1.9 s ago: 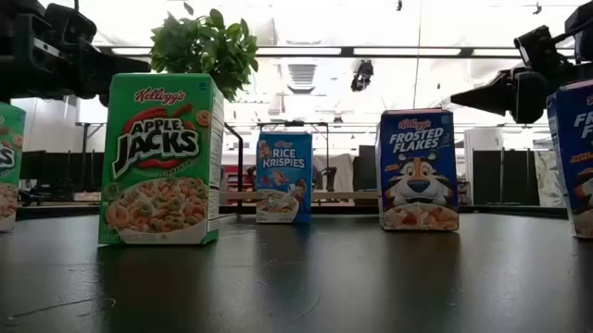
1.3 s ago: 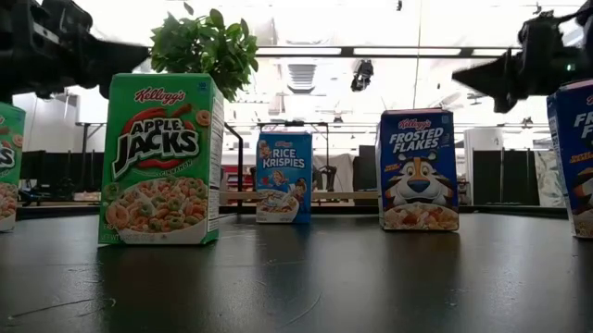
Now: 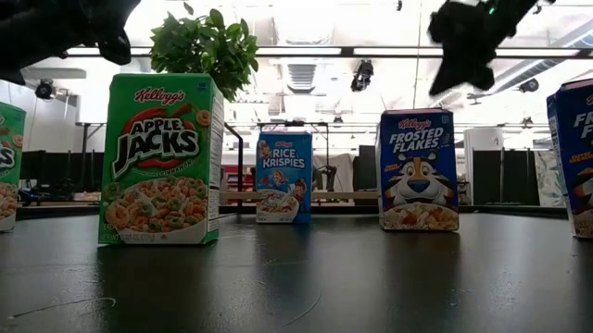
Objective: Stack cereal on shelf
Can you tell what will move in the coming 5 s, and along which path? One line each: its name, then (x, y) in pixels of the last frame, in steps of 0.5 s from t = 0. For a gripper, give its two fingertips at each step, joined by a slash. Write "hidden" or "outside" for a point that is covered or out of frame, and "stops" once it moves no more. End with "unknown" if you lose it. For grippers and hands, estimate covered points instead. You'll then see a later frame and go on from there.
blue Frosted Flakes box: hidden hidden hidden hidden hidden hidden hidden (370, 132) (347, 129) (327, 139) (325, 154)
right gripper: (430, 94)/(485, 90) (413, 99)/(465, 84) (402, 105)/(436, 95) (397, 120)/(411, 123) (397, 132)/(409, 136) (400, 136)/(409, 140) (401, 139)/(409, 143) (382, 116)/(387, 120) (345, 102)/(349, 105) (324, 115)/(327, 118) (322, 131)/(324, 134)

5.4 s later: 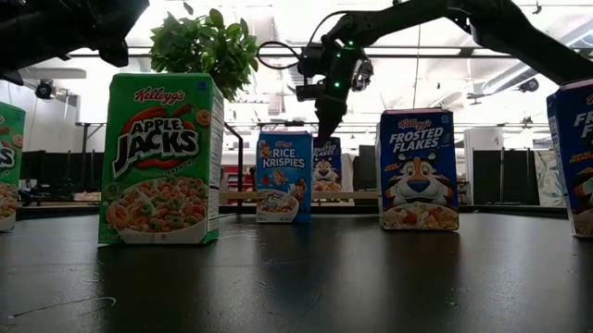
right gripper: (320, 143)/(322, 147) (319, 141)/(322, 143) (318, 138)/(322, 141) (315, 125)/(319, 128) (311, 92)/(315, 94) (308, 80)/(311, 83) (331, 103)/(336, 107) (389, 110)/(398, 110) (410, 114)/(421, 113) (406, 116)/(417, 115) (403, 115)/(413, 117)

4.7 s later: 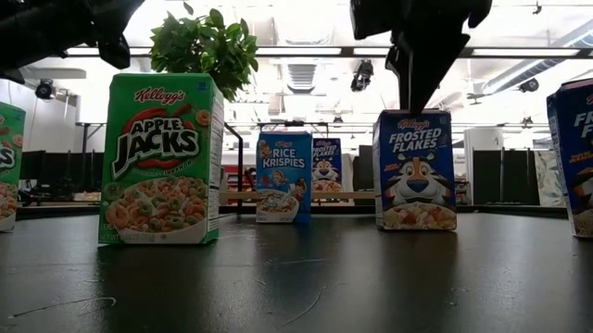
blue Frosted Flakes box: (414, 170) (410, 163) (407, 156) (376, 121) (336, 136) (322, 152) (324, 155) (324, 159) stops
right gripper: (405, 117)/(415, 117) (402, 114)/(411, 118) (399, 112)/(407, 119) (375, 84)/(378, 90) (335, 109)/(338, 114) (321, 126)/(324, 131) (322, 129)/(324, 134) (321, 132)/(324, 136) (320, 126)/(324, 130) (315, 116)/(319, 119) (316, 128)/(319, 131)

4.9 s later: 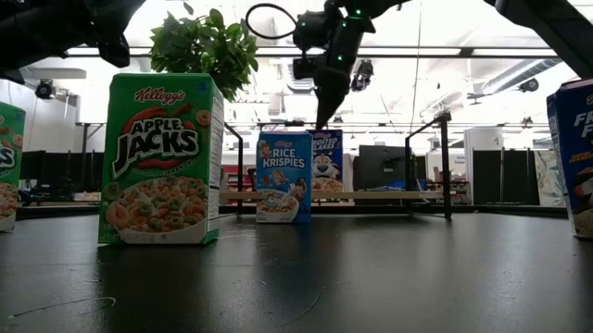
left gripper: (128, 67)/(119, 66) (128, 67)/(119, 66) (128, 67)/(119, 66) (129, 67)/(119, 66) (129, 68)/(120, 66) (129, 68)/(120, 67) (129, 68)/(120, 67) (129, 68)/(120, 67) (129, 71)/(120, 69) (131, 65)/(122, 65) (157, 48)/(147, 49)
right gripper: (316, 128)/(319, 130) (318, 130)/(321, 133) (309, 102)/(311, 105) (313, 124)/(316, 127) (317, 159)/(321, 162) (316, 166)/(320, 169) (318, 168)/(322, 171) (320, 169)/(323, 172) (316, 128)/(319, 131) (321, 90)/(323, 94) (346, 69)/(348, 75)

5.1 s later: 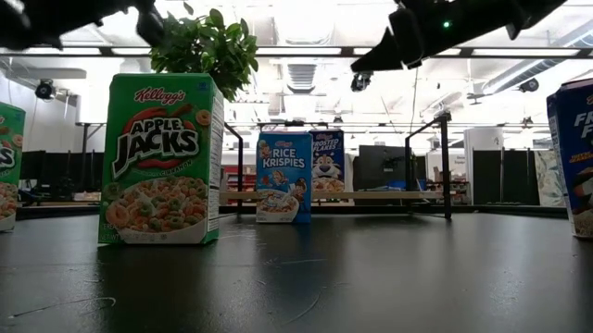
green Apple Jacks box: hidden hidden hidden hidden hidden hidden (183, 102) (255, 87) (271, 116) (273, 139) (274, 152)
left gripper: (163, 44)/(153, 45) (143, 69)/(107, 71) (156, 85)/(126, 86) (169, 100)/(144, 102) (164, 110)/(151, 112) (162, 112)/(151, 114) (186, 68)/(181, 72) (258, 58)/(254, 63) (278, 90)/(275, 93) (282, 114)/(278, 117) (283, 128)/(278, 130)
right gripper: (351, 66)/(353, 71) (357, 52)/(359, 56) stops

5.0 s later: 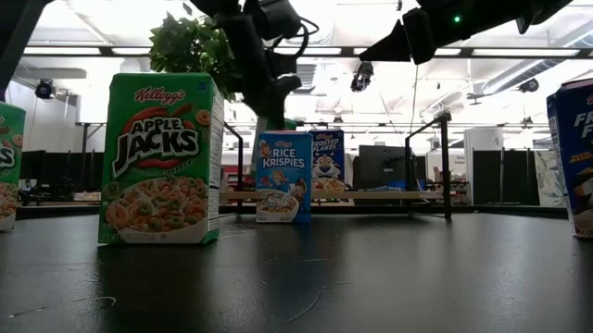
green Apple Jacks box: (274, 152) (276, 157) hidden hidden hidden hidden (271, 181) (267, 182) (260, 182) stops
left gripper: (283, 128)/(278, 130) (286, 132)/(279, 134) (288, 129)/(276, 127) (283, 123)/(275, 123) (280, 124)/(276, 128) (279, 130)/(275, 133) (279, 135)/(275, 138) (278, 140)/(273, 142) (277, 144)/(272, 147) (276, 151)/(270, 154) (274, 159)/(267, 162)

